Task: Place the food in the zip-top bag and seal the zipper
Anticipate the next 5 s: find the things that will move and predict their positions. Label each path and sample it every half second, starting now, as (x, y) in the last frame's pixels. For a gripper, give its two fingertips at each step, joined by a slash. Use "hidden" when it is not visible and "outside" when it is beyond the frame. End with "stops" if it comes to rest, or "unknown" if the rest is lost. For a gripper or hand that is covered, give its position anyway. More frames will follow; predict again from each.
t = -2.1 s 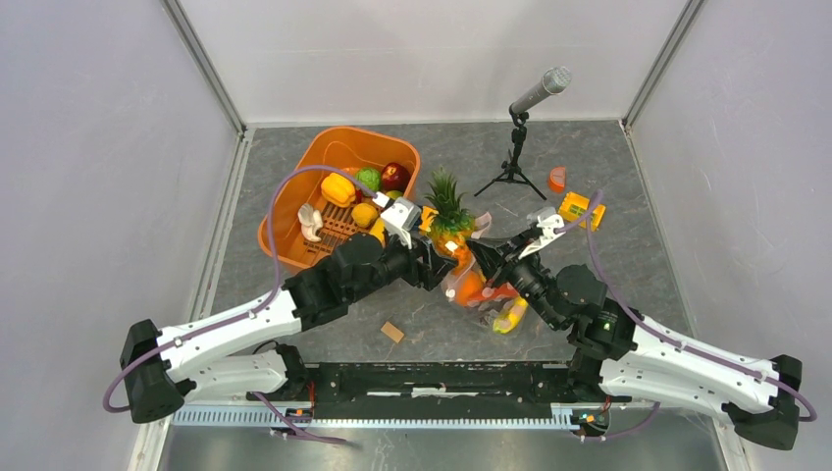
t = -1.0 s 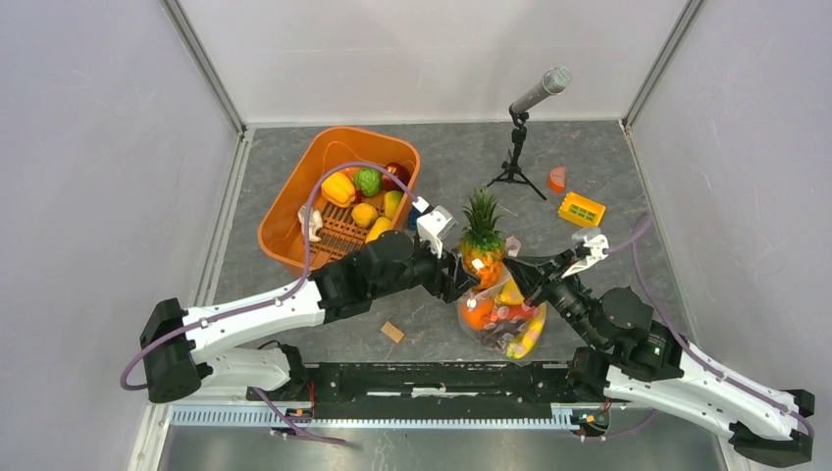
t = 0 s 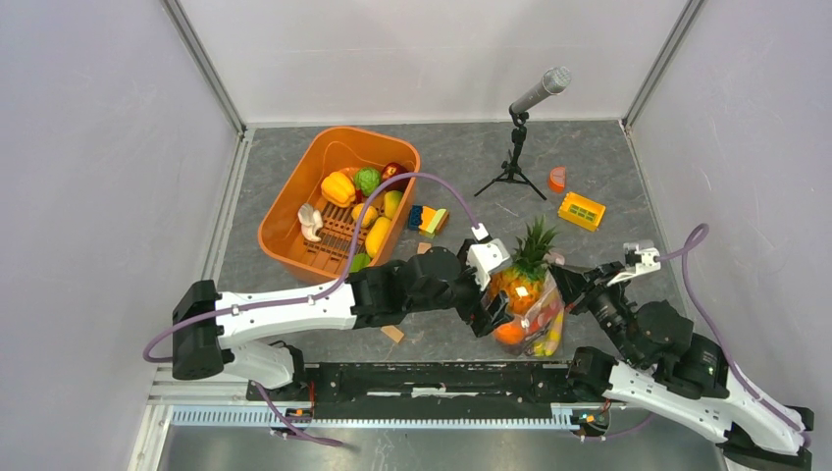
clear zip-top bag: (530, 312) (528, 312) (526, 313) (524, 313) (525, 313) (526, 313) (527, 312) (531, 309) (532, 305) (528, 300) (503, 281)
toy pineapple: (524, 273) (524, 267) (526, 268) (528, 270) (528, 273) (529, 275) (529, 278) (526, 280) (523, 274) (516, 266) (502, 245)
toy orange: (510, 332) (504, 329) (503, 326) (503, 325) (504, 326) (504, 326) (505, 327) (512, 330) (516, 329) (511, 321) (485, 298)
yellow toy banana: (551, 336) (550, 334) (550, 334) (550, 334) (551, 334) (552, 334) (553, 334) (557, 333) (560, 335) (555, 335) (513, 329)
red toy food piece: (537, 320) (534, 317) (535, 317) (536, 318) (537, 318) (539, 318) (540, 319) (543, 320) (546, 317) (542, 316) (514, 307)
robot's left gripper: (493, 282)/(513, 317) (491, 270)/(514, 304) (498, 262)/(518, 296) (470, 234)/(493, 262) (474, 262)/(491, 267) (488, 271)/(499, 271) (493, 287)/(505, 291) (499, 296)/(506, 299) (497, 291)/(499, 292) (489, 281)/(489, 281) (459, 239)/(459, 239)
robot's right gripper: (551, 263)/(551, 263) (552, 269)/(552, 269) (553, 272)/(553, 272) (557, 274)/(557, 274) (558, 276)/(558, 276) (554, 277)/(554, 277) (553, 276)/(553, 276) (551, 273)/(551, 273) (548, 270)/(548, 270) (541, 266)/(541, 266) (531, 251)/(531, 251)

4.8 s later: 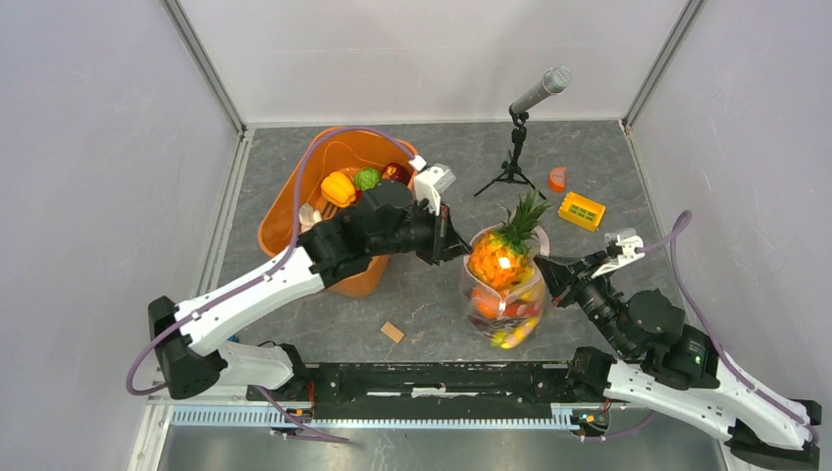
clear zip-top bag: (506, 286) (496, 270) (479, 264) (482, 278) (492, 289) (492, 291) (496, 294) (501, 298) (503, 301) (505, 302) (496, 296)
toy pineapple: (504, 247) (495, 240) (481, 239) (470, 254) (469, 266) (471, 270) (474, 277) (474, 280) (468, 282) stops
toy orange: (487, 302) (480, 289) (464, 292) (474, 305) (491, 312) (492, 315) stops
yellow toy banana: (516, 333) (505, 320) (478, 321) (507, 330) (542, 334) (542, 332) (544, 331) (545, 333) (545, 334) (547, 334) (539, 331)
red toy food piece: (519, 310) (505, 300) (486, 299) (501, 306) (521, 309) stops
robot's left gripper: (471, 249)/(471, 249) (441, 230)/(441, 230) (446, 230)/(446, 230) (429, 224)/(431, 226) (420, 228)/(448, 246) (433, 243)/(458, 271) (455, 249)/(463, 287) (451, 259)/(462, 297) (449, 255)/(462, 293) (452, 277)/(457, 291) (448, 279)/(451, 286)
robot's right gripper: (536, 255)/(536, 255) (533, 245)/(533, 245) (514, 237)/(514, 237) (501, 237)/(501, 237) (488, 249)/(488, 249) (488, 250)/(488, 250) (487, 256)/(487, 256) stops

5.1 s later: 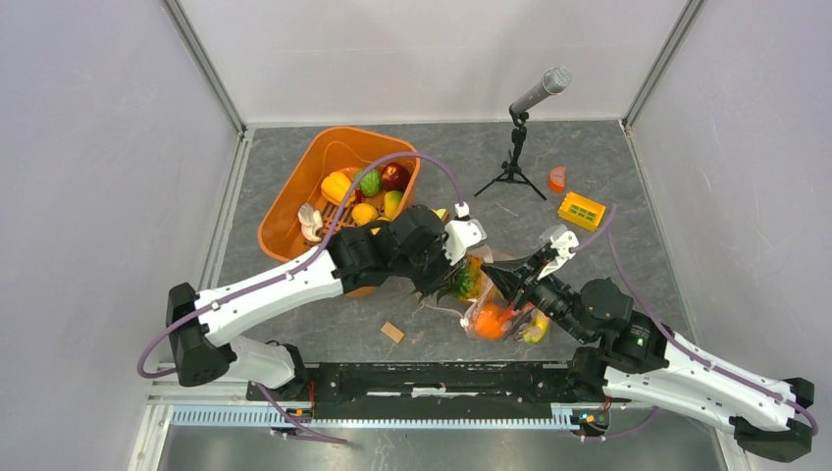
clear zip-top bag: (491, 294) (470, 281) (456, 276) (463, 279) (483, 295) stops
toy pineapple: (467, 278) (458, 266) (452, 258) (454, 261) (464, 289) (459, 288) (459, 279) (464, 275) stops
toy orange: (490, 320) (473, 305) (460, 297) (467, 305) (499, 322) (489, 320) (480, 319) (476, 316) (476, 316) (474, 315) (481, 318)
yellow toy banana: (536, 329) (511, 310) (496, 303) (511, 317) (535, 321) stops
red toy food piece: (517, 312) (498, 297) (485, 292) (493, 303) (519, 310) (509, 306) stops
robot's left gripper: (447, 274)/(451, 282) (434, 260)/(440, 266) (423, 251)/(430, 254) (437, 244)/(440, 245) (449, 283)/(451, 283) (442, 281)/(467, 289) (424, 268)/(454, 291) (428, 255)/(448, 288) (437, 261)/(456, 295) (438, 262)/(455, 296) (435, 280)/(441, 292)
robot's right gripper: (481, 263)/(481, 263) (473, 265)/(473, 265) (462, 265)/(462, 265) (451, 269)/(451, 269) (457, 264)/(457, 264) (459, 261)/(459, 261) stops

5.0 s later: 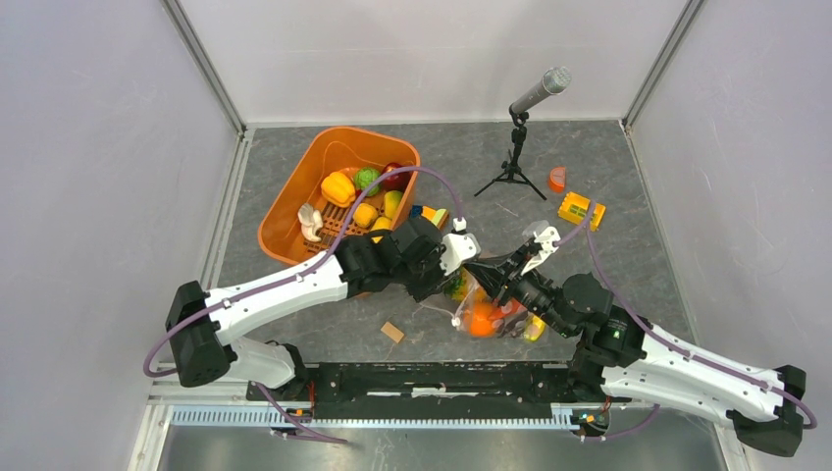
clear zip-top bag: (486, 295) (477, 282) (480, 262) (481, 250) (483, 239) (473, 262) (463, 279) (449, 285) (443, 283) (442, 282) (445, 265)
toy pineapple: (467, 278) (463, 257) (470, 238) (473, 230) (475, 221) (470, 233) (447, 252) (436, 262) (442, 264) (444, 265) (443, 250)
toy orange: (482, 319) (473, 307) (468, 285) (471, 275) (474, 265) (457, 280) (441, 296) (424, 305) (419, 306) (419, 306) (425, 294)
yellow toy banana: (534, 328) (521, 324) (509, 311) (505, 296) (502, 280) (476, 313) (478, 332) (464, 339) (450, 337) (449, 337) (459, 321)
red toy food piece: (508, 308) (504, 306) (494, 294) (494, 282) (493, 270) (474, 297) (464, 314) (454, 317) (453, 314) (453, 314) (457, 300)
robot's left gripper: (436, 282)/(440, 290) (430, 267)/(434, 272) (447, 263)/(453, 265) (460, 252)/(465, 252) (468, 247)/(473, 247) (447, 228)/(474, 232) (402, 227)/(437, 240) (357, 225)/(395, 232) (391, 253)/(421, 259) (408, 252)/(428, 254) (420, 249)/(420, 249)
robot's right gripper: (466, 260)/(466, 260) (470, 256)/(470, 256) (459, 256)/(459, 256) (453, 257)/(453, 257) (454, 257)/(454, 257) (459, 254)/(459, 254) (457, 261)/(457, 261) (469, 241)/(469, 241) (487, 266)/(487, 266) (480, 262)/(480, 262) (475, 245)/(475, 245)

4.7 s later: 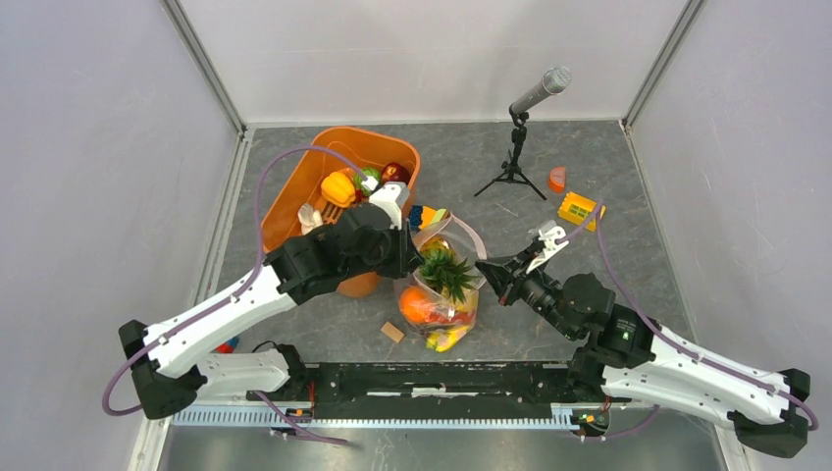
clear zip-top bag: (441, 281) (450, 249) (438, 263) (438, 258) (442, 262) (444, 264) (446, 265) (446, 258) (446, 250) stops
toy pineapple: (442, 265) (445, 234) (439, 248) (437, 245) (435, 249) (436, 251) (437, 252) (437, 251) stops
toy orange: (417, 306) (433, 283) (433, 303) (441, 296) (448, 291) (450, 291) (451, 291) (452, 288) (453, 284) stops
yellow toy banana: (449, 337) (469, 306) (457, 316) (463, 308) (471, 300) (473, 299) (473, 299) (475, 292) (478, 285) (479, 278) (475, 277)
red toy food piece: (451, 315) (463, 285) (455, 299) (457, 290) (458, 286) (459, 285) (459, 286) (461, 281) (462, 276) stops
robot's left gripper: (419, 259)/(422, 260) (420, 226)/(420, 226) (421, 253)/(421, 253) (389, 229)/(424, 241) (442, 208)/(458, 230) (461, 216)/(470, 231) (465, 221)/(473, 234) (442, 221)/(463, 250) (409, 202)/(441, 230) (411, 203)/(428, 213) (423, 215)/(423, 215)
robot's right gripper: (477, 260)/(477, 260) (480, 219)/(480, 219) (463, 226)/(463, 226) (459, 213)/(459, 213) (464, 205)/(464, 205) (474, 205)/(474, 205) (477, 212)/(477, 212) (472, 197)/(472, 197) (475, 186)/(475, 186) (468, 193)/(468, 193) (469, 207)/(490, 186)

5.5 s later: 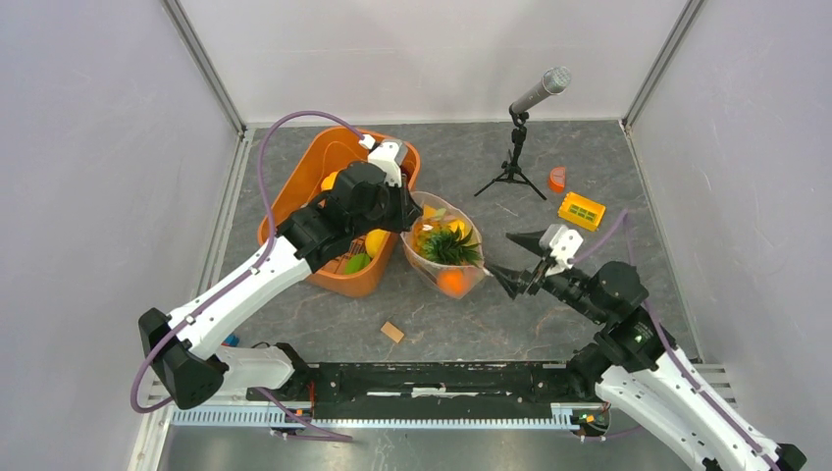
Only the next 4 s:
toy orange: (451, 281) (448, 280) (446, 280) (446, 280) (457, 276) (472, 272) (484, 267) stops
yellow toy banana: (472, 276) (469, 275) (467, 275) (467, 275) (478, 273) (492, 272) (505, 271) stops
robot's left gripper: (421, 210)/(421, 210) (417, 207)/(417, 207) (417, 206)/(417, 206) (417, 206)/(417, 206) (416, 205)/(416, 205) (402, 191)/(422, 200) (457, 212)/(470, 239) (488, 225)/(488, 254) (490, 231)/(489, 249)
robot's right gripper: (484, 262)/(504, 234) (474, 282)/(486, 256) (473, 271)/(480, 258) (470, 273)/(479, 256) (479, 260)/(479, 260) (485, 237)/(485, 237) stops

